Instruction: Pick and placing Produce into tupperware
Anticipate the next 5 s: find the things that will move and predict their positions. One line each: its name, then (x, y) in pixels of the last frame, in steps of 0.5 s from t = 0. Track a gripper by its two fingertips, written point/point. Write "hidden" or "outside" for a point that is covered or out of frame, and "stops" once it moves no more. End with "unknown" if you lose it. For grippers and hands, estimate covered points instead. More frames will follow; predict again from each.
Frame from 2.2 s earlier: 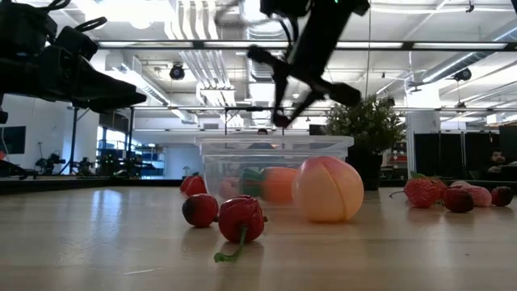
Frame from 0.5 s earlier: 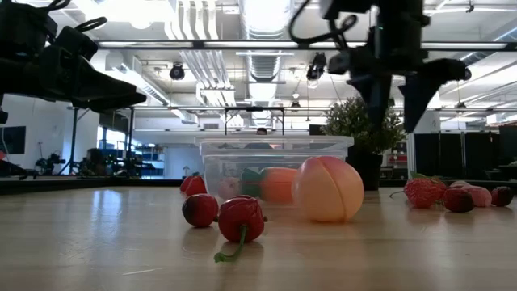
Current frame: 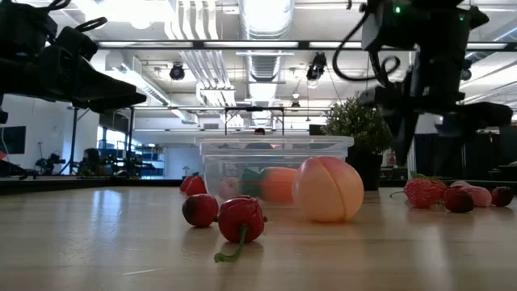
dark red cherry: (413, 192) (413, 192) (413, 192) (413, 192) (391, 169) (336, 112) hidden hidden hidden hidden hidden
robot's right gripper: (402, 167)/(436, 172) (399, 184)/(432, 186) (394, 200)/(424, 199) (404, 198)/(426, 197) (406, 194)/(417, 194) (334, 116)/(344, 121) (261, 117)/(275, 125) (314, 120)/(337, 123) (392, 129)/(422, 132) (479, 162)/(503, 160) (495, 168)/(512, 165)

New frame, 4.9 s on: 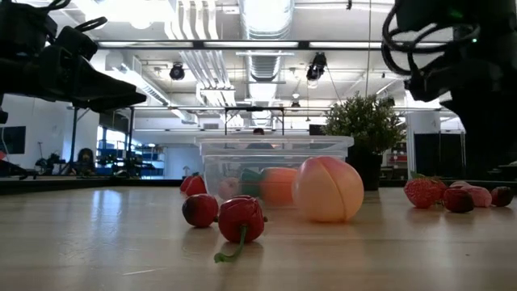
red cherry: (449, 193) (449, 193) (449, 193) (450, 193) (452, 192) (452, 192) (444, 185) (342, 123) (266, 118) (228, 177) (221, 189)
robot's right gripper: (485, 162)/(503, 160) (459, 169)/(479, 166) (451, 182)/(490, 179) (444, 194)/(485, 194) (458, 195)/(486, 195) (460, 195)/(478, 196) (431, 182)/(444, 183) (306, 79)/(314, 85) (280, 117)/(289, 121) (254, 94)/(280, 108) (419, 49)/(437, 59)

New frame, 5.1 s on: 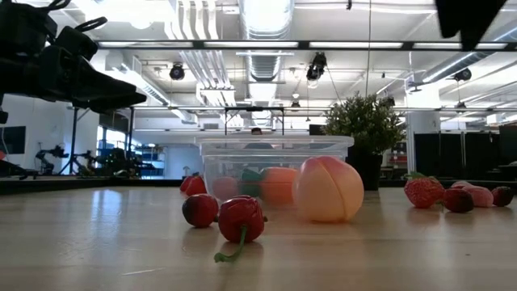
dark red cherry: (502, 196) (502, 196) (502, 196) (502, 196) (502, 196) (501, 196) (499, 197) (497, 197) (447, 157) (385, 108) (347, 78)
pink berry: (477, 196) (477, 196) (477, 196) (477, 196) (477, 196) (476, 196) (466, 196) (457, 196) (454, 195) stops
robot's right gripper: (450, 39)/(468, 50) outside (482, 113)/outside (497, 166)/outside (498, 186)/outside (482, 186)/outside (488, 193)/(515, 196) (490, 193)/(507, 196) (485, 188)/(500, 190) (428, 138)/(439, 142) (302, 89)/(311, 95)

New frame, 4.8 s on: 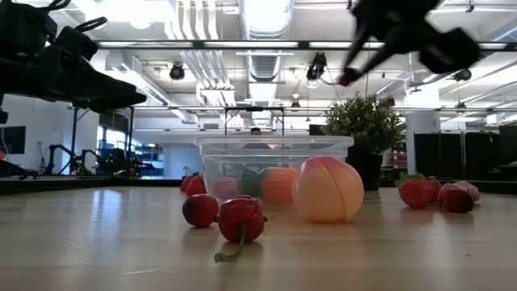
pale pink berry: (466, 192) (466, 192) (466, 192) (466, 192) (466, 192) (466, 192) (466, 192) (468, 192) (472, 193) (469, 188) (446, 169)
robot's right gripper: (343, 74)/(351, 81) (275, 106)/(288, 113) (320, 95)/(351, 103) (390, 105)/(422, 112) (434, 162)/(472, 166) (456, 174)/(495, 176) (457, 189)/(499, 192) (451, 189)/(485, 192) (455, 196)/(487, 199) (463, 198)/(483, 199) (402, 148)/(418, 153)

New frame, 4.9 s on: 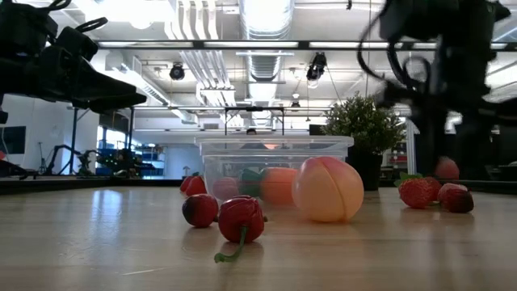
small red strawberry: (430, 190) (430, 190) (430, 190) (430, 190) (430, 190) (430, 190) (430, 190) (430, 190) (429, 187) (362, 143) (296, 103)
robot's right gripper: (434, 172)/(451, 174) (273, 106)/(284, 115) (250, 120)/(272, 129) (324, 113)/(350, 116) (397, 153)/(428, 153) (425, 177)/(453, 174) (417, 189)/(442, 186) (413, 202)/(438, 198) (417, 201)/(433, 199) (344, 139)/(360, 144) (254, 112)/(277, 126)

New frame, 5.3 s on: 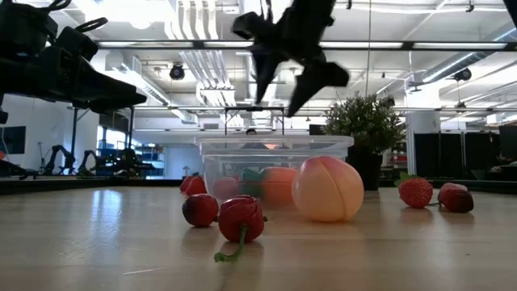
red cherry: (452, 199) (452, 199) (452, 199) (452, 199) (452, 199) (452, 199) (452, 199) (452, 199) (452, 199) (452, 199) (378, 136)
robot's right gripper: (260, 104)/(288, 116) (368, 94)/(391, 103) (442, 131)/(488, 135) (439, 151)/(491, 154) (434, 173)/(483, 176) (439, 192)/(489, 193) (436, 192)/(484, 194) (440, 192)/(475, 193) (437, 199)/(470, 201) (443, 202)/(464, 203) (379, 145)/(395, 148)

